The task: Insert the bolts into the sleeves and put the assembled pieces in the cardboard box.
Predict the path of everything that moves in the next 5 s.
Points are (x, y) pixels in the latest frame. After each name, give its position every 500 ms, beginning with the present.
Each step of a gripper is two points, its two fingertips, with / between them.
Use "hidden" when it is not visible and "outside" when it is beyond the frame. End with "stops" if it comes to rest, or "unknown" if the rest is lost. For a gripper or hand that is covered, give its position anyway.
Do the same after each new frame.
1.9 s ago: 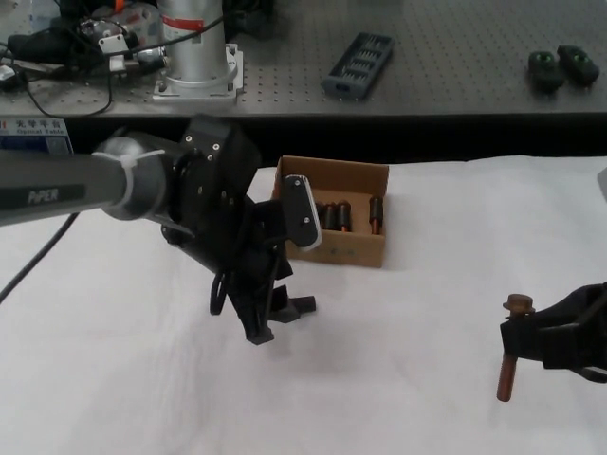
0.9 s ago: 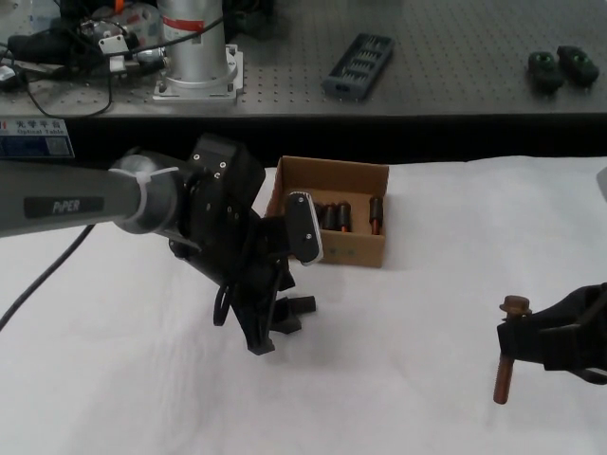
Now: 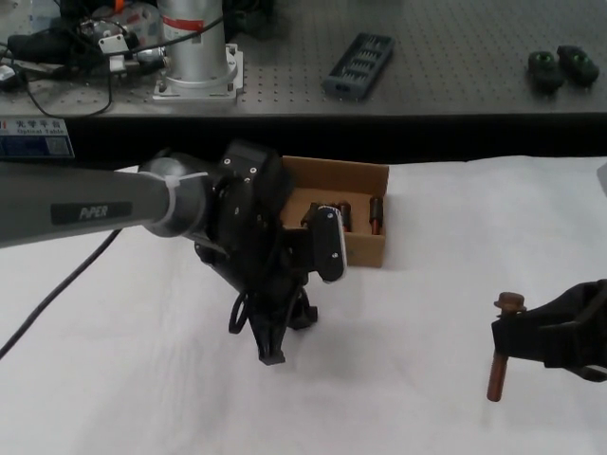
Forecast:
copper-coloured bolt: (503, 346) (480, 296) (457, 246) (390, 187) (374, 162) (374, 152) (369, 117) (366, 119) (365, 119) (364, 121) (361, 124)
black sleeve: (302, 315) (285, 308) (268, 302) (289, 266) (312, 217) (314, 220) (312, 229) (313, 225) (316, 214) (317, 208) (317, 208)
left gripper: (309, 321)/(304, 304) (295, 318)/(289, 301) (280, 314)/(274, 298) (301, 281)/(294, 263) (325, 232)/(318, 211) (328, 237)/(321, 215) (326, 246)/(321, 225) (328, 242)/(321, 220) (330, 231)/(323, 208) (331, 224)/(324, 202) (331, 224)/(324, 202)
right gripper: (496, 341)/(501, 325) (474, 291)/(480, 276) (453, 240)/(459, 227) (390, 180)/(398, 166) (374, 154)/(383, 138) (373, 145)/(382, 129) (368, 110)/(377, 93) (366, 112)/(375, 94) (365, 113)/(375, 95) (364, 115)/(373, 96) (362, 117)/(372, 98)

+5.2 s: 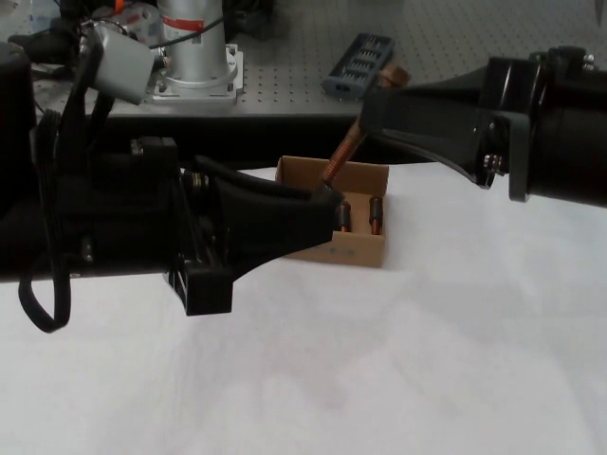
copper-coloured bolt: (360, 125) (360, 127) (360, 136) (352, 147) (342, 150) (332, 152) (319, 155) (304, 158) (296, 159) (319, 164) (322, 210)
black sleeve: (317, 208) (317, 206) (318, 197) (320, 195) (322, 179) (325, 160) (321, 150) (306, 152) (301, 152) (324, 158) (324, 206)
left gripper: (331, 224)/(324, 202) (331, 222)/(324, 200) (332, 212)/(324, 191) (334, 210)/(327, 188) (335, 197)/(328, 175) (336, 182)/(328, 159) (330, 171)/(322, 150) (316, 167)/(306, 150) (311, 162)/(299, 149) (337, 163)/(321, 154) (337, 207)/(318, 201)
right gripper: (361, 118)/(371, 99) (361, 121)/(371, 101) (360, 132)/(370, 111) (355, 140)/(364, 120) (347, 147)/(355, 124) (339, 155)/(345, 126) (355, 208)/(366, 176) (409, 329)/(435, 295) (475, 431)/(507, 399) (569, 451)/(579, 436) (578, 451)/(582, 439)

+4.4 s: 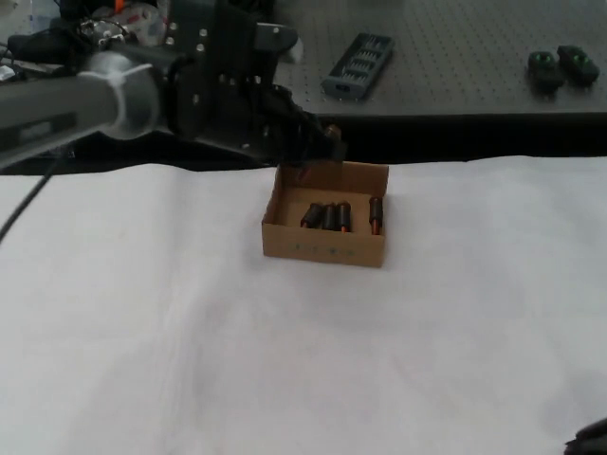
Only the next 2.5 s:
copper-coloured bolt: (318, 154) (323, 208) (319, 216) stops
black sleeve: (323, 147) (325, 203) (320, 213) stops
bolt with black sleeve: (310, 218) (310, 218) (296, 217) (285, 216) (292, 217) (299, 218)
bolt with black sleeve: (329, 219) (329, 219) (337, 221) stops
bolt with black sleeve: (344, 219) (344, 219) (351, 220) (359, 222) stops
left gripper: (337, 153)/(322, 143) (337, 205)/(320, 199) (345, 188)/(309, 183) (321, 190)/(274, 182) (238, 281)/(209, 268) (155, 371)/(144, 354)

